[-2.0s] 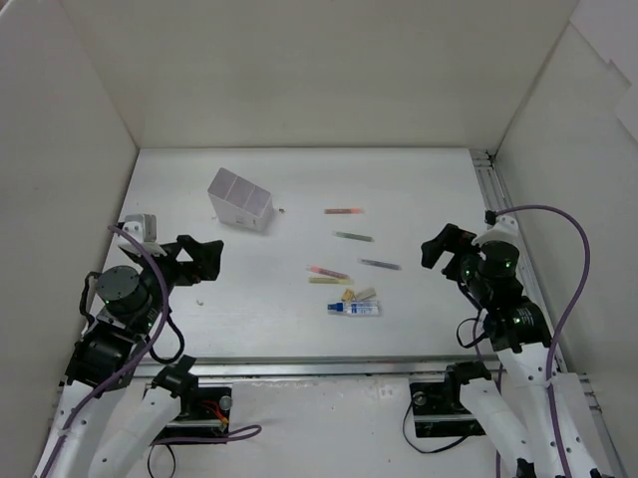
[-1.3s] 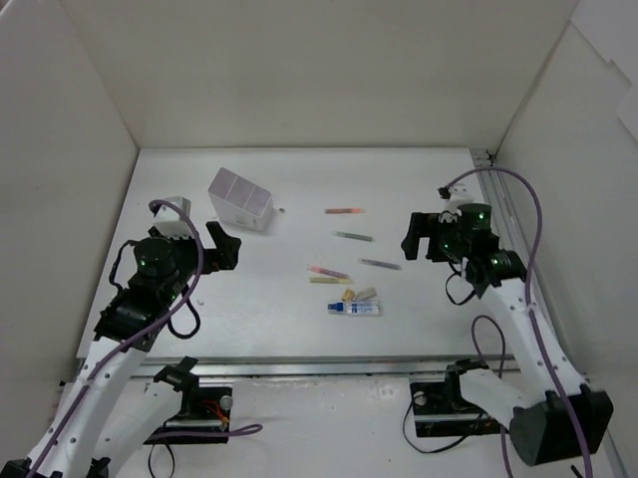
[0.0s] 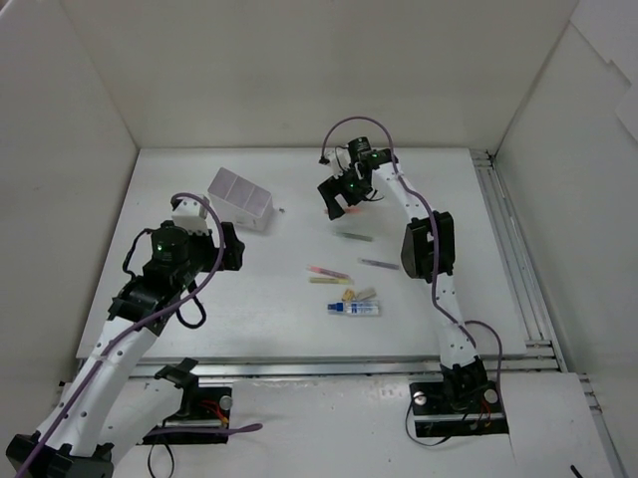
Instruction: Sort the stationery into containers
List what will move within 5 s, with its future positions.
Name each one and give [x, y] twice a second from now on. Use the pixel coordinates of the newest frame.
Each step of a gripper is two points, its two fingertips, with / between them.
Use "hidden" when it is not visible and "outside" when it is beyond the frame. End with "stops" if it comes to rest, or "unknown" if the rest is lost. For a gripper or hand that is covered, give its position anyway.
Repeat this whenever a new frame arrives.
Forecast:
orange highlighter: [344, 211] [343, 221] [337, 221] [328, 220] [302, 215] [288, 231] [279, 230] [258, 222] hidden [211, 171] [220, 183]
robot's left gripper: [206, 243]/[242, 244] [205, 244]/[242, 245] [202, 245]/[239, 246] [208, 242]/[244, 241] [249, 224]/[278, 225] [270, 218]/[288, 218] [279, 219]/[280, 219] [245, 207]/[246, 207] [200, 165]/[201, 165] [210, 155]/[211, 155] [217, 164]/[226, 164]
robot's right gripper: [330, 217]/[348, 203] [336, 229]/[352, 213] [339, 227]/[340, 224] [330, 222]/[331, 221] [304, 218]/[305, 216] [285, 232]/[285, 231] [281, 234]/[282, 233] [283, 244]/[304, 220] [337, 234]/[370, 222] [370, 238]/[406, 231] [377, 240]/[412, 234]

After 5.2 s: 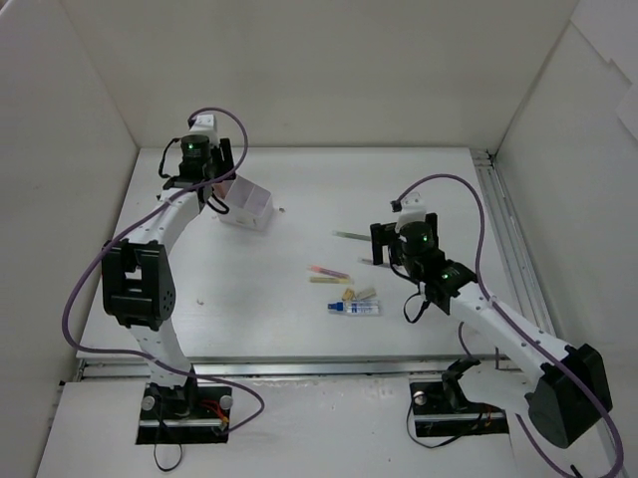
green highlighter: [353, 236] [353, 236] [353, 236] [352, 236] [349, 238] [344, 236] [301, 237] [294, 249] hidden [286, 242] hidden
robot's left gripper: [212, 167]/[231, 165] [199, 162]/[234, 158] [186, 207]/[223, 202] [183, 218]/[219, 212] [178, 222]/[215, 215] [203, 225]/[236, 219] [257, 218]/[287, 219] [258, 224]/[286, 220] [282, 224]/[288, 224] [271, 213]/[272, 213] [203, 167]/[205, 166]
robot's right gripper: [377, 243]/[411, 237] [355, 239]/[380, 223] [346, 244]/[368, 232] [350, 245]/[370, 234] [351, 242]/[351, 242] [345, 239]/[346, 238] [305, 245]/[306, 245] [295, 249]/[296, 248] [291, 241]/[292, 240] [275, 244]/[302, 222] [324, 242]/[356, 228]

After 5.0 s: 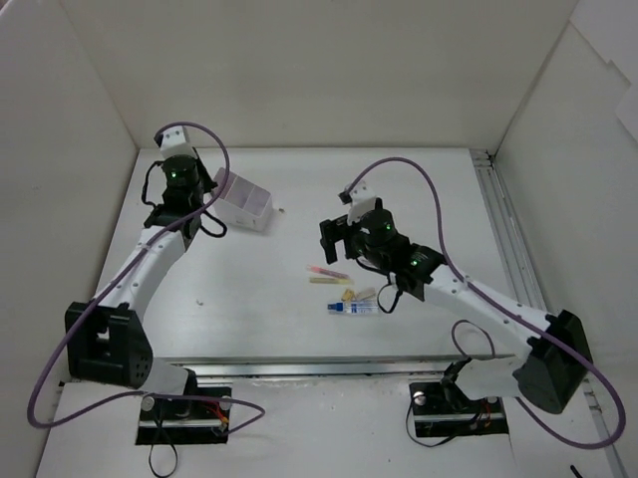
purple highlighter: hidden [379, 264] [379, 264] [379, 264] [379, 264] [378, 260] [358, 252] [309, 246] [303, 255] [291, 245] [242, 212]
robot's left gripper: [203, 168]/[205, 168] [213, 156]/[215, 156] [202, 162]/[227, 154] [213, 160]/[246, 152] [206, 201]/[240, 196] [192, 217]/[228, 211] [214, 224]/[248, 221] [264, 224]/[294, 228] [274, 229]/[297, 230] [293, 226]/[295, 226] [235, 195]/[237, 195]
robot's right gripper: [321, 242]/[353, 227] [352, 255]/[386, 244] [358, 263]/[390, 252] [371, 269]/[399, 254] [371, 272]/[394, 257] [382, 267]/[383, 267] [355, 251]/[355, 251] [311, 253]/[312, 252] [301, 255]/[302, 255] [298, 253]/[300, 250] [310, 248]/[342, 231]

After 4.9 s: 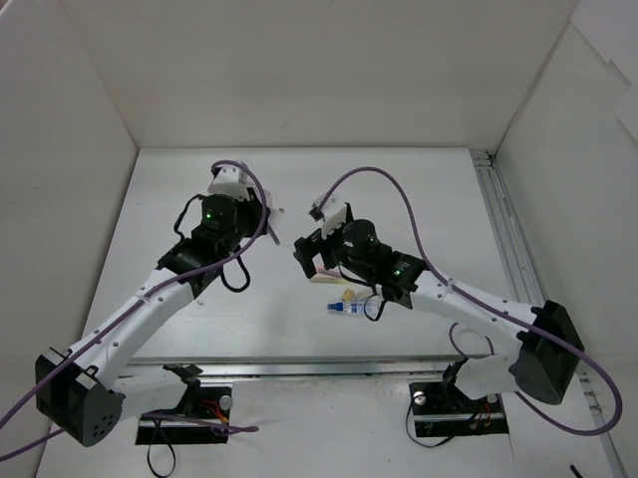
purple highlighter: [269, 228] [216, 192] [221, 187] hidden hidden hidden hidden hidden hidden hidden hidden
pink highlighter: [328, 272] [328, 272] [328, 272] [328, 272] [328, 272] [330, 269] [334, 264] [339, 256] [340, 253] [314, 250] [306, 246]
robot's left gripper: [264, 209]/[265, 209] [208, 161]/[210, 160] [209, 153]/[211, 152] [197, 157]/[229, 150] [201, 193]/[234, 189] [192, 233]/[225, 226] [190, 233]/[223, 226] [194, 234]/[227, 227] [204, 236]/[236, 229] [266, 227]/[295, 226] [288, 227]/[300, 225]
robot's right gripper: [295, 254]/[323, 231] [351, 239]/[388, 232] [365, 251]/[402, 244] [346, 273]/[377, 257] [316, 274]/[343, 255] [307, 274]/[333, 256] [318, 263]/[347, 251] [336, 262]/[351, 258] [345, 258]/[346, 258] [317, 250]/[317, 249] [308, 249]/[308, 248]

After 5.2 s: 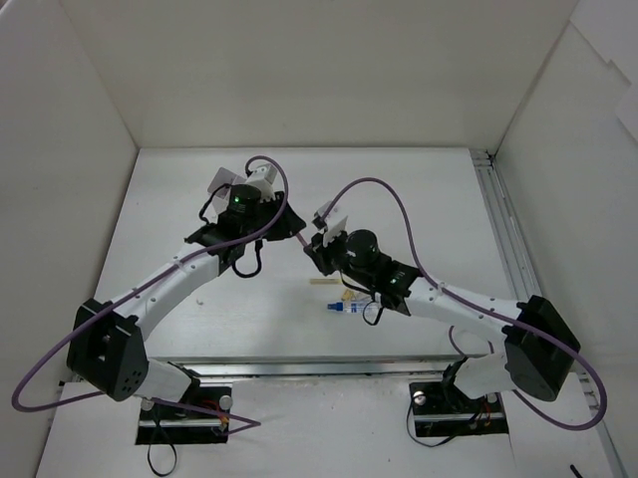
pink highlighter: [305, 244] [270, 227] [228, 193] [219, 180] [224, 185] [227, 186] [227, 186] [227, 186] [227, 186] hidden hidden
yellow highlighter: [330, 281] [330, 281] [330, 281] [330, 281] [330, 281] [330, 281] [332, 277] [329, 262] [318, 244] [312, 248] [307, 250]
robot's left gripper: [300, 225]/[304, 225] [290, 221]/[292, 220] [201, 153]/[203, 152] [210, 151]/[211, 150] [201, 163]/[232, 156] [202, 184]/[236, 177] [192, 246]/[224, 237] [188, 251]/[221, 240] [231, 239]/[260, 234] [274, 225]/[303, 222] [295, 225]/[304, 224]
robot's right gripper: [305, 249]/[306, 248] [292, 255]/[317, 238] [323, 256]/[356, 240] [342, 264]/[375, 250] [338, 284]/[368, 265] [323, 286]/[346, 265] [328, 284]/[343, 271] [335, 273]/[336, 272] [324, 247]/[325, 246] [313, 253]/[314, 252] [308, 254]/[309, 253]

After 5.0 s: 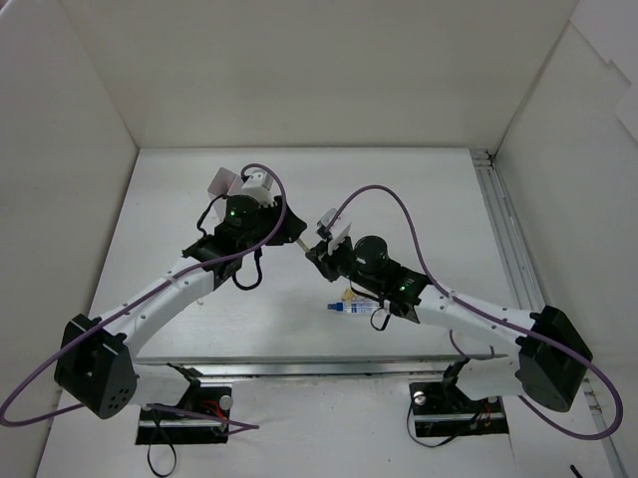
yellow highlighter: [307, 250] [300, 244] [268, 219] [214, 174] [219, 178] [224, 183] stops
robot's left gripper: [295, 225]/[304, 224] [301, 220]/[302, 220] [260, 191]/[261, 191] [205, 138]/[206, 138] [214, 147]/[215, 147] [209, 152]/[223, 152] [192, 156]/[227, 153] [192, 212]/[228, 210] [187, 216]/[224, 212] [191, 217]/[226, 213] [219, 217]/[250, 219]
robot's right gripper: [308, 254]/[309, 253] [306, 252]/[310, 249] [298, 257]/[321, 237] [333, 267]/[364, 248] [352, 278]/[385, 262] [349, 298]/[378, 279] [341, 322]/[367, 302] [338, 311]/[361, 287] [341, 322]/[358, 298] [351, 310]/[356, 303] [346, 277]/[353, 270]

